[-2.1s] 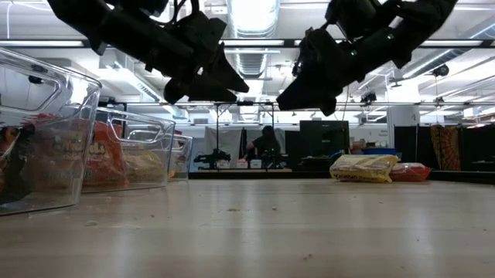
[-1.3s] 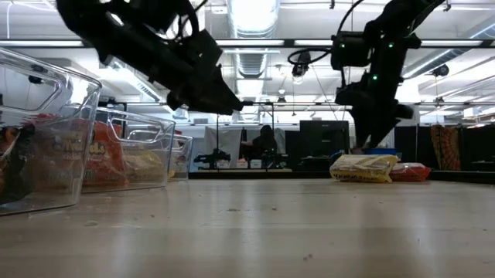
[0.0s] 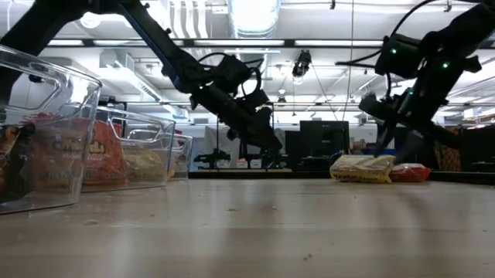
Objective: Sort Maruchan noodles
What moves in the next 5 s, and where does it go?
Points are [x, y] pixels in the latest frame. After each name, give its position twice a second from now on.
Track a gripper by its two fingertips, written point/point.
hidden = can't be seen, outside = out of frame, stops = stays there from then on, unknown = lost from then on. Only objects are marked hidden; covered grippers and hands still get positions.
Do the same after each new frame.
yellow Maruchan noodle packet: [364, 168] [364, 168] [360, 168] [357, 168] [352, 168] [351, 168] [346, 168] [340, 168] [327, 169] [306, 166] [295, 164]
left gripper: [275, 151]/[282, 147] [275, 144]/[283, 140] [271, 147]/[279, 142] [268, 150]/[275, 145] [268, 155]/[274, 151] [269, 147]/[275, 144] [265, 147]/[272, 144] [268, 145]/[273, 140] [271, 142]/[275, 135] stops
right gripper: [376, 157]/[393, 164] [380, 165]/[398, 175] [370, 167]/[386, 176] [360, 169]/[375, 177] [351, 170]/[364, 178] [350, 167]/[362, 178] [348, 166]/[357, 176] [346, 167]/[353, 174] [339, 168]/[345, 172] [323, 163]/[327, 167] [311, 159]/[316, 162]

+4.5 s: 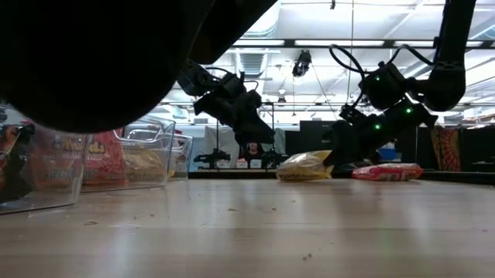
yellow Maruchan noodle packet: [306, 166] [295, 164] [284, 161] [278, 159] [275, 160] [273, 160] [271, 160] [268, 161] [265, 159] stops
left gripper: [273, 144]/[275, 133] [273, 141]/[276, 134] [272, 142]/[275, 137] [268, 143]/[271, 139] [254, 153]/[262, 146] [251, 156]/[260, 149] [252, 157]/[259, 151] [250, 157]/[257, 153] [248, 153]/[255, 149] stops
right gripper: [323, 163]/[327, 167] [311, 159]/[316, 162] [299, 154]/[304, 157] [291, 148]/[296, 152] [289, 144]/[293, 148] [287, 142]/[292, 146] [285, 140]/[291, 144] [286, 137]/[292, 140] [305, 137]/[315, 139] [310, 151]/[321, 153] [303, 161]/[312, 164]

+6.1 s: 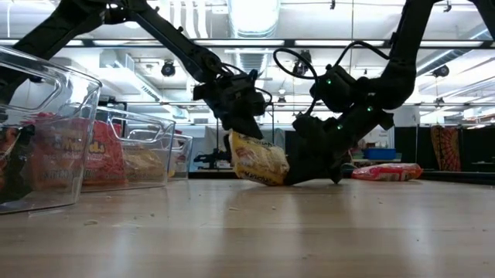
yellow Maruchan noodle packet: [259, 160] [255, 163] [252, 165] [251, 165] [252, 164] [261, 159] [265, 160] [266, 162] [268, 164] stops
left gripper: [254, 143]/[262, 138] [247, 151]/[260, 146] [244, 156]/[258, 153] [247, 157]/[256, 155] [247, 154]/[254, 152] [247, 153]/[254, 151] [247, 156]/[255, 152] [247, 159]/[256, 154] [247, 161]/[257, 156] [250, 160]/[259, 155] [253, 156]/[262, 151]
right gripper: [283, 181]/[288, 185] [281, 181]/[285, 185] [279, 181]/[283, 185] [277, 181]/[282, 185] [284, 169]/[287, 173] [287, 141]/[292, 147] [289, 137]/[296, 147] [291, 140]/[301, 154] [291, 143]/[307, 162] [278, 146]/[300, 167] [277, 151]/[294, 166]

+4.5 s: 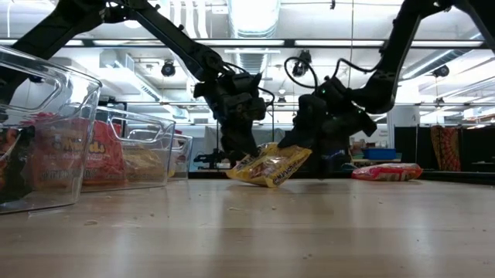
yellow Maruchan noodle packet: [269, 164] [272, 164] [275, 159] [280, 152] [285, 146] [285, 143] [283, 140] [282, 141] [272, 141] [237, 116] [200, 93]
left gripper: [250, 160]/[259, 155] [253, 156]/[262, 151] [248, 144]/[261, 137] [256, 131]/[269, 122] [274, 123]/[282, 115] [277, 125]/[284, 122] [277, 124]/[285, 123] [275, 128]/[282, 126] [267, 128]/[273, 127] [237, 106]/[242, 107] [203, 86]/[207, 87]
right gripper: [278, 146]/[300, 167] [277, 151]/[294, 166] [281, 149]/[295, 157] [288, 145]/[297, 149] [294, 139]/[300, 141] [293, 133]/[299, 134] [290, 128]/[296, 130] [291, 124]/[298, 127] [303, 105]/[305, 113] [306, 120]/[311, 125] [314, 131]/[320, 134]

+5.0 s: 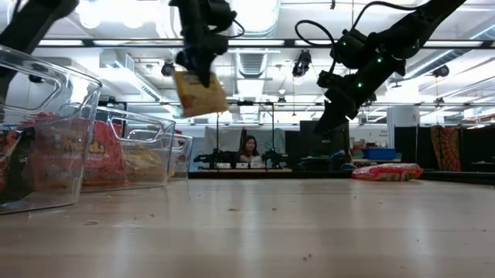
yellow Maruchan noodle packet: [200, 93] [184, 116] [167, 139] [157, 154] [156, 156] stops
left gripper: [203, 86]/[207, 87] [182, 106]/[188, 108] [162, 127]/[168, 129] [167, 131]/[174, 131] [210, 109]/[218, 104] [254, 88]/[263, 77] [275, 97]/[285, 86] [275, 100]/[285, 89] [278, 98]/[286, 85] [283, 99]/[289, 85] [289, 105]/[294, 88]
right gripper: [314, 131]/[320, 134] [314, 131]/[320, 134] [314, 131]/[320, 134] [314, 131]/[320, 134] [314, 131]/[320, 134] [314, 131]/[320, 134] [309, 127]/[316, 131] [302, 120]/[312, 126] [299, 109]/[311, 123] [298, 103]/[310, 121] outside

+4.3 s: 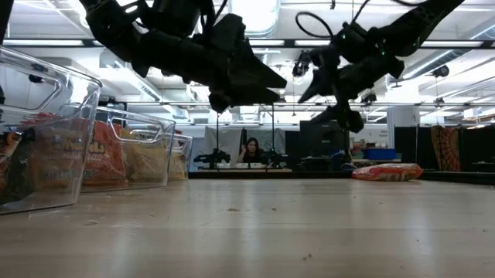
black and red noodle packet: hidden hidden hidden hidden hidden hidden [460, 161] [447, 170] [442, 176] [441, 176] [437, 179]
left gripper: [280, 97]/[287, 83] [287, 103]/[292, 87] [293, 108]/[298, 90] [319, 122]/[327, 103] [375, 150]/[392, 132] [393, 158]/[410, 139] [392, 163]/[409, 143] [384, 161]/[400, 144] [386, 153]/[399, 134] [393, 144]/[401, 119] [390, 154]/[401, 131]

